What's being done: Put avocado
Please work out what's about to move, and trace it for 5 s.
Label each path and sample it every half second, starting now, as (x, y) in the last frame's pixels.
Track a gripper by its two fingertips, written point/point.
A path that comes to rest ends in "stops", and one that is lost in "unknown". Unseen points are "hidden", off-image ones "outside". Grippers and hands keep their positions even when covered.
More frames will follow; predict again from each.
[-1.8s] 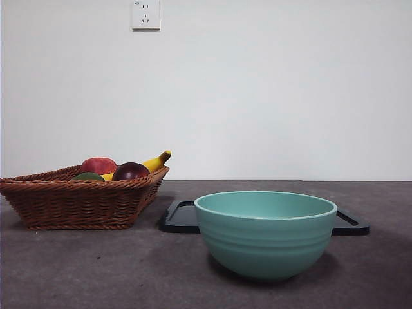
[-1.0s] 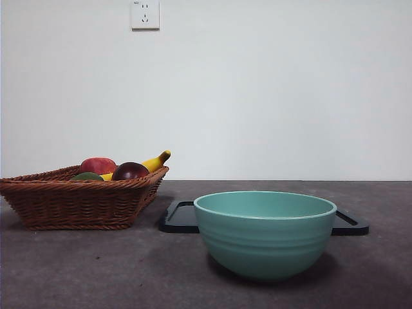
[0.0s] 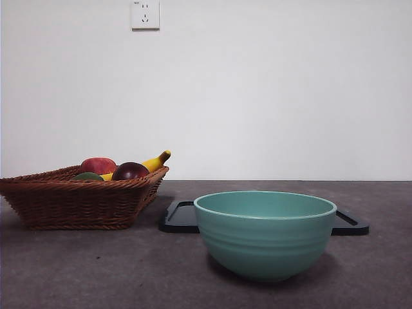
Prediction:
green avocado: (86, 189) (86, 189) (86, 189) (86, 189) (86, 189) (86, 189) (86, 189) (84, 189) (77, 168) (111, 91) (184, 84)
left gripper: outside (52, 35)/(59, 29) (32, 59)/(80, 22) (28, 62)/(85, 19) (14, 104)/(81, 82) (40, 167)/(104, 155) (51, 197)/(117, 188) (62, 200)/(107, 193) (59, 176)/(101, 173) (88, 98)/(139, 92) (158, 95)/(217, 83)
right gripper: outside (384, 27)/(392, 34) (379, 25)/(411, 61) (370, 19)/(411, 64) stops

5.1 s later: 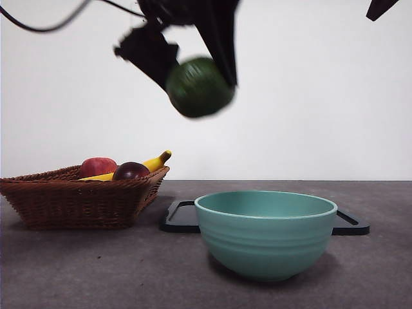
green avocado: (200, 88) (241, 174) (251, 219) (253, 232) (253, 233) (253, 233) (253, 233) (253, 233) (253, 233) (247, 226) (235, 177)
teal bowl: (265, 235) (265, 235) (261, 234) (263, 235) (264, 236) (264, 236) (264, 236) (264, 236) (264, 236) (258, 230) (241, 179)
left gripper: (174, 99)/(234, 86) (216, 182)/(276, 180) (224, 223)/(289, 221) (229, 209)/(308, 188) (200, 79)/(274, 26) outside outside outside outside outside outside
right gripper: (370, 19)/(411, 64) (370, 19)/(411, 64) (365, 15)/(411, 60) (364, 14)/(411, 59) (364, 14)/(411, 59) (364, 14)/(411, 59) (364, 14)/(411, 59) (329, 61)/(386, 100) (305, 198)/(373, 214) (301, 222)/(318, 224) (281, 171)/(287, 172)

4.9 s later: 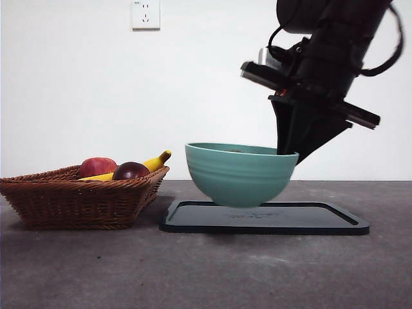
green avocado: (234, 173) (236, 194) (241, 195) stops
teal bowl: (241, 174) (241, 195) (246, 196) stops
right gripper: (283, 166)/(289, 168) (274, 187)/(280, 189) (275, 179)/(318, 183) (303, 79)/(367, 76) outside outside outside outside outside outside outside

